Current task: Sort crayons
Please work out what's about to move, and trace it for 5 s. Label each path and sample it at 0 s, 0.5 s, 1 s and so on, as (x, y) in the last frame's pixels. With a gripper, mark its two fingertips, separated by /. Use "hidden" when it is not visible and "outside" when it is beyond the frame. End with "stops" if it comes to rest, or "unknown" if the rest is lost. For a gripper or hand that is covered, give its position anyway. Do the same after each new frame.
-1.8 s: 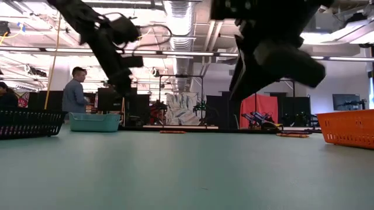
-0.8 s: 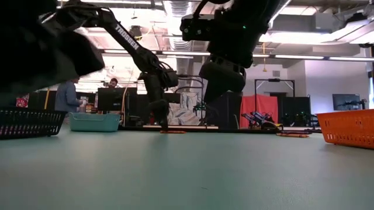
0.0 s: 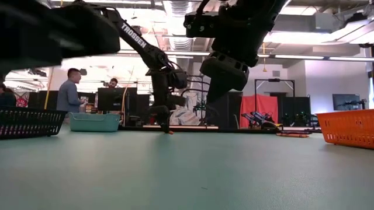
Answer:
orange crayon: (169, 132) (170, 132) (171, 132) (170, 132) (165, 132) (175, 123) (191, 78) hidden hidden hidden hidden
robot's left gripper: (162, 134)/(162, 134) (168, 127)/(164, 128) (175, 128)/(170, 129) (166, 138)/(162, 138) (166, 138)/(165, 138) (179, 126)/(179, 126) (197, 89)/(197, 89) (189, 8)/(189, 8) outside outside outside
robot's right gripper: (211, 99)/(214, 92) (215, 99)/(218, 92) (251, 92)/(252, 83) (256, 90)/(258, 81) (257, 89)/(259, 81) (271, 76)/(272, 67) (275, 66)/(276, 59) (229, 55)/(229, 49) (161, 7)/(164, 8) outside outside

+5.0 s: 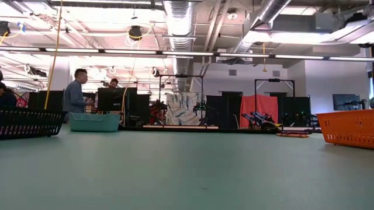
orange crayon: hidden hidden hidden hidden hidden hidden (261, 52) (304, 39) (345, 48) (365, 89) hidden
robot's left gripper: outside outside outside outside outside (163, 38)/(153, 34) (172, 57)/(159, 54) (168, 58)/(155, 57) (159, 56)/(142, 55) stops
robot's right gripper: outside outside outside outside (158, 12)/(158, 12) (214, 59)/(214, 59) (271, 62)/(271, 62) (313, 43)/(313, 43) (360, 57)/(360, 57) outside outside

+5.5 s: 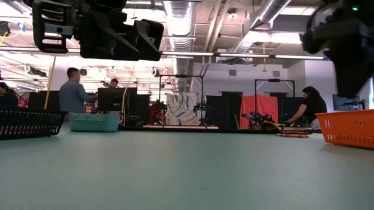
purple crayon: (296, 132) (296, 132) (296, 132) (296, 132) (295, 132) (294, 132) (289, 126) (275, 109) (240, 64) (203, 22) (187, 19)
robot's left gripper: (158, 56)/(141, 56) (157, 57)/(140, 57) (155, 61)/(138, 60) (155, 61)/(138, 60) (156, 59)/(139, 58) (156, 61)/(138, 60) (154, 64)/(136, 64) (161, 72)/(147, 74) (185, 44)/(179, 44) (185, 12)/(182, 7) (185, 7)/(183, 0)
robot's right gripper: (344, 97)/(351, 98) (295, 101)/(300, 101) (300, 122)/(303, 120) (293, 121)/(296, 119) (297, 136)/(299, 134) (295, 132)/(295, 132) (291, 126)/(291, 126) (278, 113)/(278, 113) (238, 62)/(238, 62) (203, 25)/(203, 25) (185, 15)/(185, 15)

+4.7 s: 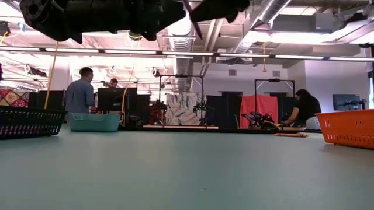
purple crayon: (193, 17) (183, 19) (183, 20) (153, 53) (76, 83) (32, 92) hidden hidden hidden hidden hidden
robot's left gripper: (185, 11)/(183, 6) (184, 4)/outside outside (170, 29)/(169, 29) (87, 82)/(87, 82) (41, 94)/(40, 94) (29, 106)/(25, 108) (96, 67)/(90, 65) (102, 101)/(90, 100) (109, 116)/(93, 115) (111, 112)/(96, 111)
robot's right gripper: (193, 18)/(193, 18) (181, 15)/(181, 15) (180, 16)/(180, 16) (192, 37)/(192, 40) (203, 55)/(203, 56) (201, 65)/(201, 66) (204, 72)/(205, 72) (251, 105)/(252, 101) (281, 116)/(283, 114) (294, 129)/(296, 128) (290, 133)/(292, 132)

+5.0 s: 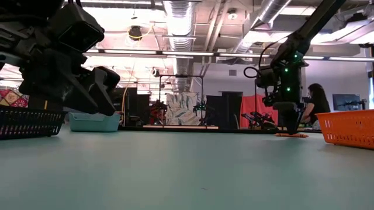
orange crayon: (292, 135) (292, 135) (292, 135) (294, 135) (305, 106) (340, 90) (364, 102) (368, 105) hidden hidden hidden
robot's left gripper: (111, 112)/(96, 111) (111, 112)/(96, 111) (110, 113)/(95, 112) (114, 108)/(99, 107) (117, 103)/(102, 102) (118, 102)/(102, 104) (123, 101)/(109, 103) (124, 99)/(110, 101) (124, 100)/(109, 102) (124, 100)/(109, 102) (127, 101)/(114, 103)
robot's right gripper: (290, 133)/(292, 132) (287, 133)/(289, 133) (288, 141)/(290, 141) (291, 138)/(291, 138) (294, 107)/(294, 107) (337, 86)/(337, 86) outside outside outside outside (322, 82)/(324, 82)

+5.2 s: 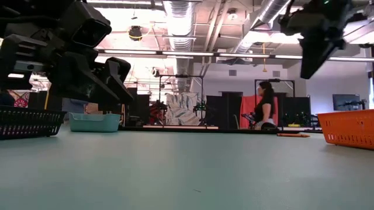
orange crayon: (293, 135) (293, 135) (293, 135) (293, 135) (293, 135) (293, 135) (290, 135) (285, 135) (281, 131) (278, 125) (285, 98)
robot's left gripper: (131, 102)/(118, 103) (131, 102)/(119, 103) (132, 102)/(120, 103) (133, 103)/(122, 104) (137, 104)/(128, 105) (136, 104)/(126, 105) (134, 104)/(123, 104) (132, 106)/(121, 107) (131, 107)/(118, 108) stops
robot's right gripper: (304, 78)/(306, 78) (280, 88)/(282, 88) (289, 118)/(290, 117) (291, 131)/(292, 131) (290, 130)/(291, 129) (289, 129)/(290, 129) (287, 138)/(289, 137) (277, 135)/(279, 135) (278, 139)/(279, 138) (277, 127)/(277, 127) (290, 94)/(290, 94)

